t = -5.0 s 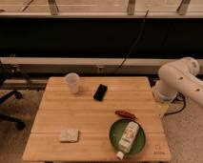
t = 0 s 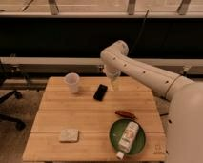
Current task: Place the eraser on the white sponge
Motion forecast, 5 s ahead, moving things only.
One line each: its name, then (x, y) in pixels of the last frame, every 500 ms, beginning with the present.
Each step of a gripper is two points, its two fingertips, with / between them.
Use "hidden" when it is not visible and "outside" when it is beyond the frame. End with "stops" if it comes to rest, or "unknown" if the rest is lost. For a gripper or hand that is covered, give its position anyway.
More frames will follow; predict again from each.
robot's right gripper: (115, 92)/(104, 76) (113, 91)/(101, 77) (111, 91)/(97, 79) (111, 91)/(96, 80) (110, 91)/(95, 82) (110, 93)/(95, 84) (110, 95)/(95, 86) (109, 96)/(94, 88) stops

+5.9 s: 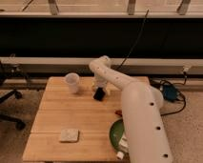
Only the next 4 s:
black eraser: (100, 93) (99, 93) (98, 94) (97, 94) (96, 95) (95, 95) (94, 96) (93, 96) (92, 97)
robot's right gripper: (106, 97)/(93, 92) (102, 95)/(98, 94) (101, 92)/(100, 92) (101, 91)/(100, 91) (102, 91)/(101, 90) (99, 92)/(98, 92) (97, 93)/(96, 93) (95, 95)/(94, 95) (92, 96)/(91, 96)

